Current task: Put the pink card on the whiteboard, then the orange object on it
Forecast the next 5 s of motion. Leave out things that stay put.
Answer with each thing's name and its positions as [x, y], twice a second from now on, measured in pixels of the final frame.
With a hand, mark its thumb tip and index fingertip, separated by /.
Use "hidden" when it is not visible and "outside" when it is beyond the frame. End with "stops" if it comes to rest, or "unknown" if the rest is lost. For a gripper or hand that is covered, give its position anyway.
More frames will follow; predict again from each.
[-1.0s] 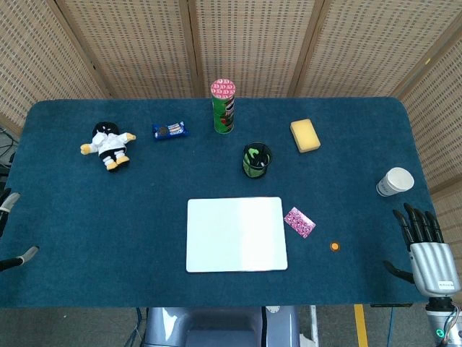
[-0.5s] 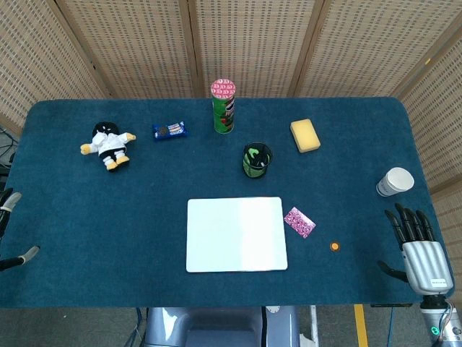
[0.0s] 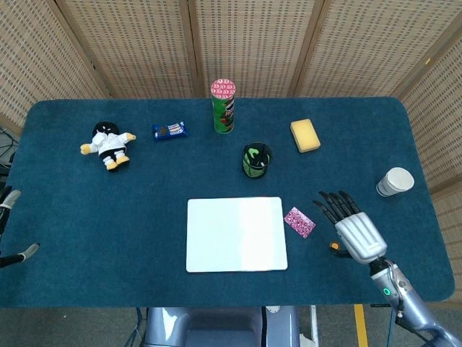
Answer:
pink patterned card: [300, 222] [300, 222] [300, 222] [300, 222] [300, 222] [300, 222] [300, 225] [301, 227] [296, 225] [279, 224] [253, 230]
left robot hand: [38, 244]/[20, 192] [43, 241]/[27, 189] [45, 241]/[31, 188] [48, 242]/[35, 189] stops
right robot hand: [329, 248]/[313, 201] [291, 227]/[266, 197] [292, 222]/[274, 200] [297, 220]/[284, 202] [297, 219]/[284, 204] [297, 218]/[286, 206] [296, 218]/[288, 209] [296, 218]/[288, 210] [292, 216]/[284, 208] [277, 215]/[269, 206] [250, 221]/[242, 212]

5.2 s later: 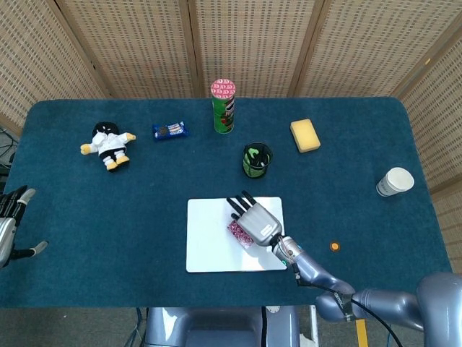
small round orange object: [335, 247] [335, 247] hidden hidden [335, 247] [335, 247] [335, 247] [330, 246] [306, 237] hidden hidden
right robot hand: [239, 223]/[232, 215] [245, 228]/[227, 203] [297, 235]/[284, 218] [325, 244]/[314, 226] [337, 250]/[326, 231] [337, 250]/[326, 232] [334, 250]/[326, 235] [330, 249]/[324, 238] [306, 240]/[297, 227] [253, 227]/[242, 213] [229, 225]/[220, 211]

